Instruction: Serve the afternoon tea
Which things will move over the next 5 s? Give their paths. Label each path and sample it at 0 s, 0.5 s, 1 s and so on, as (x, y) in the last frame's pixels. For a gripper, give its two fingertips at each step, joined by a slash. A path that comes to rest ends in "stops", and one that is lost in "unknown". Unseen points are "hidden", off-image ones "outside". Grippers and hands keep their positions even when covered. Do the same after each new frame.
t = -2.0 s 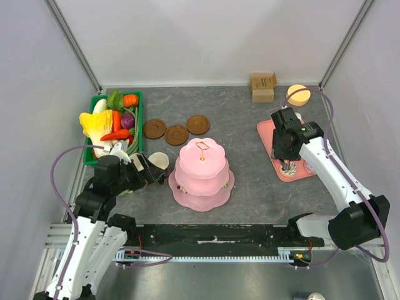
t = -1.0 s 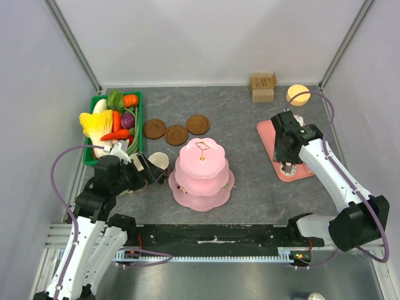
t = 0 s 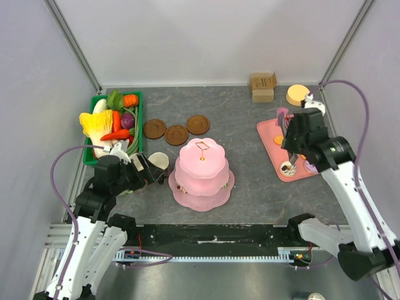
metal tongs: (288, 139) (238, 157) (189, 175) (207, 214) (220, 206) (224, 204) (227, 204) (230, 204) (241, 202) (246, 200) (242, 201)
pink cake slice: (283, 115) (212, 142) (141, 169) (169, 212) (193, 198) (200, 196) (202, 197) (204, 200) (218, 195) (228, 189) (228, 186)
robot's right gripper: (286, 142)/(293, 144) (252, 125)/(257, 123) (196, 179)/(198, 172) (215, 222)/(218, 216) (224, 209)/(229, 203) (228, 207)/(235, 199) (230, 209)/(238, 200) (238, 211)/(248, 202) (249, 207)/(259, 199) (253, 204)/(264, 197) (242, 205)/(253, 199)

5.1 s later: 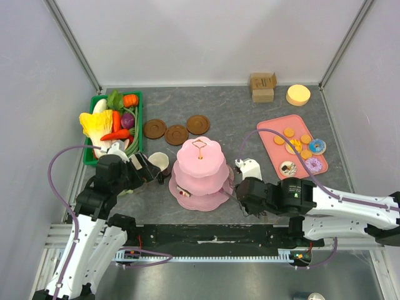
metal tongs: (241, 201) (240, 203) (236, 203) (230, 206) (226, 209) (229, 210) (228, 212) (224, 214) (232, 209) (244, 204) (251, 199)
pink cake slice: (227, 186) (227, 187) (226, 188) hidden hidden hidden (201, 199) hidden hidden hidden hidden
robot's left gripper: (141, 177)/(159, 169) (154, 188)/(163, 183) (171, 200)/(173, 197) (183, 199)/(185, 197) (194, 197)/(194, 196) (194, 195)/(195, 195) (195, 195)/(196, 194) (193, 197)/(194, 196) (181, 194)/(191, 187) (161, 188)/(176, 179) (156, 187)/(172, 178)
robot's right gripper: (241, 206)/(252, 200) (237, 206)/(248, 202) (232, 205)/(243, 202) (225, 207)/(236, 203) (225, 210)/(235, 207) (224, 210)/(234, 207) (230, 213)/(237, 210) (223, 218)/(228, 214) (230, 209)/(236, 207) (243, 210)/(249, 208) (254, 195)/(261, 194)

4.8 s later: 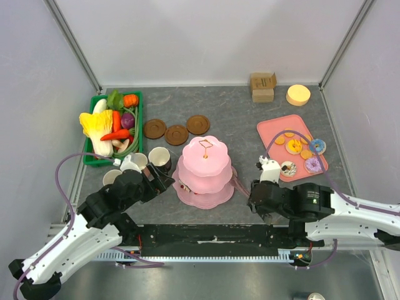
metal tongs: (251, 199) hidden (274, 156) (280, 158) (287, 159) (287, 156) (284, 151) (277, 150) (255, 160) (248, 166) (248, 169)
yellow iced donut: (294, 146) (294, 146) hidden hidden hidden hidden hidden (261, 130) (226, 141) hidden hidden
robot's left gripper: (158, 189)/(173, 180) (155, 184)/(171, 175) (151, 180)/(169, 171) (147, 178)/(166, 170) (146, 178)/(165, 170) (146, 179)/(164, 171) (142, 181)/(161, 173) stops
robot's right gripper: (248, 202)/(255, 201) (253, 171)/(262, 171) (278, 145)/(289, 148) (284, 156)/(298, 159) (285, 159)/(298, 162) (288, 159)/(298, 162) (289, 152)/(297, 155) (275, 154)/(283, 154) (256, 165)/(261, 163) (244, 171)/(250, 169) (243, 171)/(251, 168)

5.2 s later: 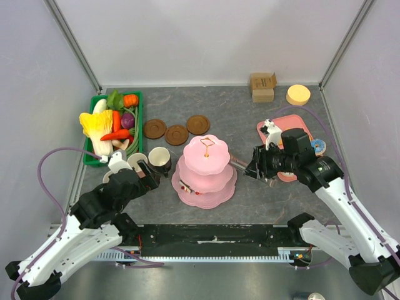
metal tongs: (249, 169) (252, 172) (259, 172) (277, 166) (289, 175) (291, 179) (290, 180) (289, 180) (287, 172) (264, 171) (257, 178)
white donut with chocolate stripes: (288, 169) hidden hidden hidden (288, 169) hidden hidden hidden (282, 155) (241, 152) (230, 164)
robot's left gripper: (140, 183)/(159, 174) (141, 183)/(159, 174) (141, 183)/(160, 174) (143, 182)/(161, 174) (148, 182)/(166, 174) (149, 182)/(167, 174) (149, 183)/(167, 175) (149, 183)/(167, 175) (149, 183)/(167, 175) (145, 182)/(163, 174) (143, 182)/(162, 174)
robot's right gripper: (244, 172)/(252, 169) (245, 176)/(254, 173) (256, 176)/(266, 173) (275, 170)/(286, 171) (288, 177)/(303, 180) (284, 180)/(300, 183) (284, 183)/(299, 186) (284, 183)/(295, 185) (285, 175)/(295, 177) (263, 178)/(271, 177) (259, 186)/(266, 184)

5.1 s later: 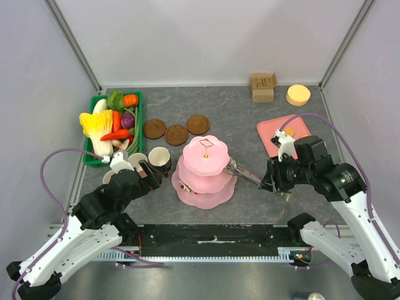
metal tongs: (256, 179) (256, 180) (254, 180) (254, 178) (264, 174) (273, 170) (284, 166) (294, 160) (303, 154) (308, 151) (308, 151)
white donut with chocolate stripes: (227, 166) (226, 169) (222, 171) (219, 174) stops
robot's left gripper: (143, 182)/(162, 174) (144, 183)/(162, 174) (144, 183)/(162, 174) (143, 184)/(162, 175) (143, 184)/(162, 175) (142, 183)/(161, 175) (148, 179)/(167, 171) (145, 168)/(164, 159) (140, 159)/(160, 149) stops
robot's right gripper: (259, 186)/(266, 183) (258, 186)/(265, 183) (256, 186)/(264, 182) (254, 186)/(263, 181) (256, 185)/(265, 181) (265, 180)/(276, 177) (284, 167)/(298, 169) (303, 156)/(319, 160) (305, 150)/(320, 155) (302, 152)/(317, 157) (304, 153)/(318, 157)

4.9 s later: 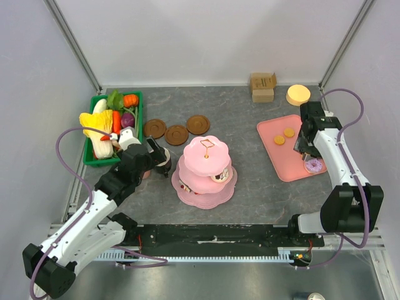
metal tongs: (308, 151) (308, 148) (308, 147) (305, 114) (258, 101) hidden hidden hidden hidden hidden hidden
blue iced donut: hidden hidden hidden (301, 87) (235, 73) hidden hidden hidden hidden hidden hidden
robot's left gripper: (143, 158)/(162, 149) (144, 159)/(163, 150) (144, 159)/(163, 150) (144, 164)/(162, 154) (141, 174)/(159, 162) (139, 183)/(156, 172) (125, 186)/(141, 173) (123, 188)/(139, 174) (123, 189)/(140, 176) stops
robot's right gripper: (304, 154)/(318, 158) (304, 149)/(317, 153) (305, 148)/(315, 151) (303, 118)/(313, 121) (261, 104)/(269, 104) (198, 136)/(205, 130) (199, 178)/(205, 168) (197, 180)/(202, 170) (197, 181)/(202, 172) (197, 184)/(202, 175) (201, 190)/(208, 182)

